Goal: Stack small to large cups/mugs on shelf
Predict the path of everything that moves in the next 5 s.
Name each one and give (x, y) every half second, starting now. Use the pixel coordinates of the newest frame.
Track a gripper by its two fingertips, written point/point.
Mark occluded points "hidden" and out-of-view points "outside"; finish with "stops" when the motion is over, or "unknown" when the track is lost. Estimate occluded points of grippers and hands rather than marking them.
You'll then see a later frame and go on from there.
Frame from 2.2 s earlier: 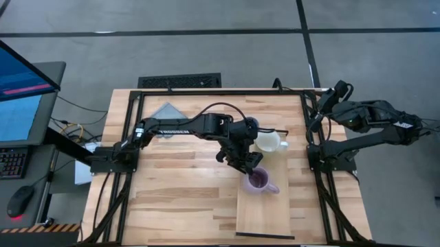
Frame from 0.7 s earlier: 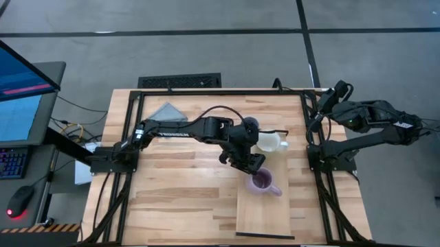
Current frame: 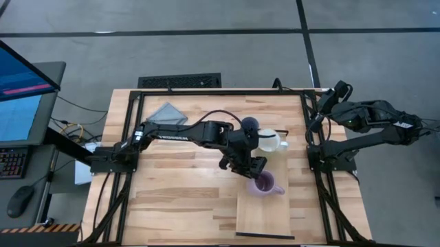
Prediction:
robot's left gripper: (252, 178)/(257, 179) (252, 181)/(257, 182) (252, 183)/(257, 184) (253, 182)/(258, 183) (253, 183)/(258, 183) (252, 180)/(257, 181) (251, 178)/(256, 180) (249, 178)/(254, 179) (248, 177)/(253, 178) (247, 175)/(252, 176) (246, 171)/(251, 172)

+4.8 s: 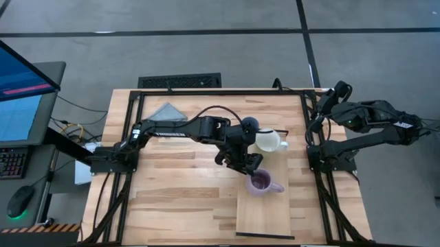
robot's left gripper: (247, 174)/(252, 175) (240, 171)/(245, 173) (237, 174)/(242, 176) (242, 177)/(247, 179) (244, 180)/(250, 181) (243, 177)/(248, 179) (229, 145)/(233, 149) (202, 104)/(206, 109) (194, 108)/(197, 113) (194, 112)/(196, 117) (195, 114)/(197, 118)
robot's right gripper: (304, 104)/(312, 93) (303, 103)/(311, 92) (303, 103)/(311, 92) (303, 104)/(311, 93) (304, 104)/(312, 93) (304, 104)/(312, 93) (300, 106)/(307, 95) (296, 108)/(303, 97) (294, 106)/(301, 95) (290, 141)/(288, 129) (313, 173)/(304, 161)

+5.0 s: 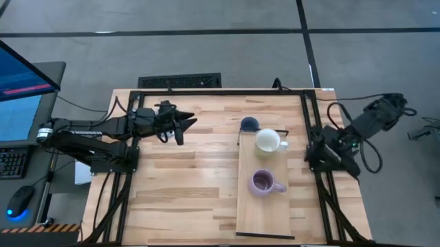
purple mug: (263, 183) (263, 183) (263, 183) (263, 183) (263, 184) (263, 184) (263, 184) (262, 183) (262, 183) (266, 178) (269, 174)
robot's left gripper: (195, 114)/(197, 118) (198, 115)/(200, 119) (212, 124)/(214, 129) (212, 125)/(214, 130) (213, 130)/(214, 134) stops
robot's right gripper: (313, 173)/(304, 161) (315, 178)/(307, 166) (300, 185)/(298, 172) (287, 201)/(286, 187) (287, 203)/(284, 189) (287, 202)/(285, 188) (283, 198)/(281, 184) (277, 196)/(277, 184) (279, 187)/(279, 183) (281, 183)/(281, 180) (286, 177)/(286, 174)

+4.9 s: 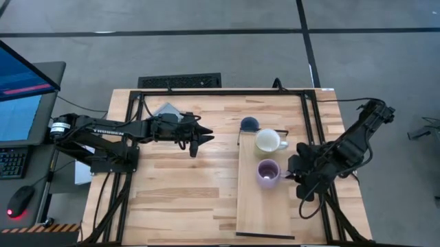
robot's left gripper: (214, 132)/(215, 136) (214, 132)/(215, 136) (214, 132)/(215, 136) (213, 132)/(215, 136) (213, 132)/(215, 136) (213, 132)/(215, 136) (213, 132)/(214, 137) (213, 132)/(214, 137) (213, 132)/(214, 137) (212, 127)/(214, 132) (209, 115)/(211, 120)
robot's right gripper: (286, 177)/(286, 174) (285, 177)/(285, 175) (284, 176)/(283, 173) (284, 178)/(284, 173) (285, 177)/(285, 170) (283, 173)/(283, 165) (283, 174)/(283, 166) (287, 176)/(287, 168) (297, 162)/(298, 154) (294, 127)/(297, 120) (297, 104)/(303, 100)

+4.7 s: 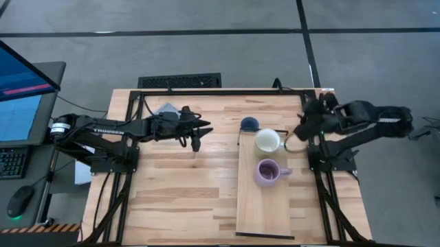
robot's left gripper: (211, 123)/(213, 128) (208, 111)/(210, 115) (206, 109)/(209, 113) (205, 111)/(207, 116) (205, 111)/(207, 116) (204, 113)/(206, 117) (204, 113)/(206, 117) stops
robot's right gripper: (297, 115)/(303, 109) (295, 98)/(301, 95) (281, 92)/(287, 90) (264, 95)/(269, 93) (257, 111)/(261, 108) (259, 112)/(264, 109) (255, 116)/(259, 113) (249, 123)/(254, 120) stops

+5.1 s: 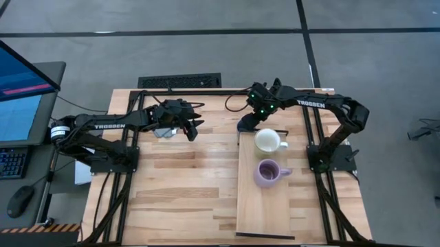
tall blue mug: (246, 129) (246, 129) (246, 128) (246, 128) (247, 126) (247, 115) (252, 98) (253, 118) (258, 145) (269, 183) (280, 198)
robot's right gripper: (250, 124)/(252, 122) (250, 124)/(252, 123) (251, 122)/(253, 120) (250, 121)/(251, 121) (251, 119)/(251, 119) (252, 107)/(252, 107) (257, 89)/(257, 89) (260, 101)/(260, 101) (260, 132)/(260, 132) (270, 165)/(270, 165) (278, 184)/(278, 184)

